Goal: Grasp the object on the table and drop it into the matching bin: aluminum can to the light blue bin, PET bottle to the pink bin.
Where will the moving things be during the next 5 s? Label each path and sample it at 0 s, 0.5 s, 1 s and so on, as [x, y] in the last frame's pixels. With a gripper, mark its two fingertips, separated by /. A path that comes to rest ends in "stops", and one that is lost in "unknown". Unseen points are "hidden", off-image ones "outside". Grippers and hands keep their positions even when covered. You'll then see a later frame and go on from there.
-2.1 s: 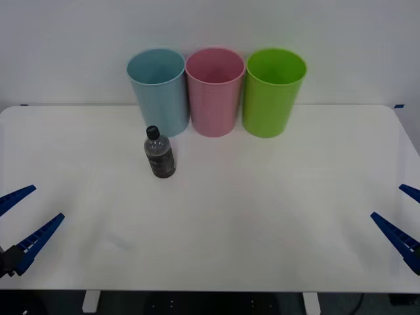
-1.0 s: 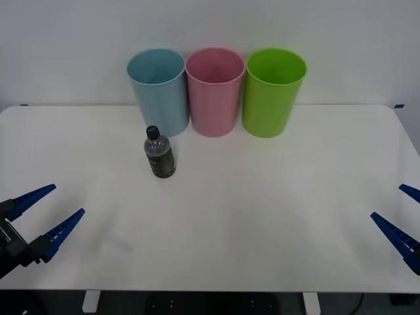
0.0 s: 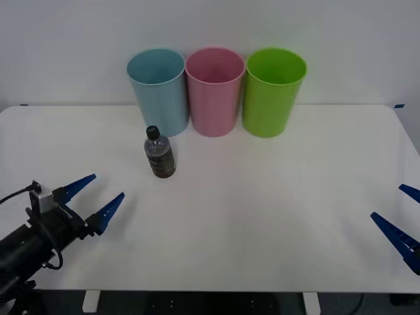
PET bottle with black cap: [159, 154] [159, 154] [159, 154] [159, 154] [159, 154] [159, 154] [159, 154] [159, 154] [159, 153] [156, 152] [148, 146]
robot's left gripper: [119, 193]/[93, 177] [134, 187]/[106, 174] [146, 180]/[116, 170] [160, 173]/[130, 162] [161, 168]/[130, 158] [169, 164]/[139, 153] [175, 159]/[144, 149] [177, 155]/[146, 145] [171, 153]/[151, 147] [164, 150]/[158, 149] [154, 146]/[149, 145]

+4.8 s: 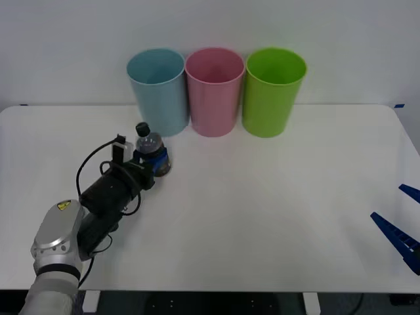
PET bottle with black cap: [154, 151] [142, 139] [139, 121] [138, 98] [146, 71] [157, 43] [183, 28] [203, 24] [219, 23] [218, 52] [217, 80]
robot's left gripper: [159, 149]/[154, 147] [147, 137]/[141, 135] [145, 118]/[139, 116] [146, 93]/[141, 92] [141, 65]/[135, 65] [159, 37]/[153, 37] [189, 23]/[183, 23] [210, 20]/[204, 19] [227, 19]/[220, 18] [229, 19]/[219, 17] [239, 19]/[202, 14]

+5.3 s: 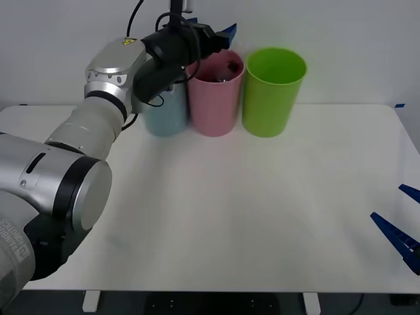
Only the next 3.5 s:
robot's left gripper: [232, 24]/[197, 19] [214, 31]/[181, 29] [176, 50]/[146, 47] [149, 77]/[122, 71] [138, 122]/[114, 103] [113, 159]/[92, 130] [77, 187]/[53, 154] [58, 208]/[32, 173]

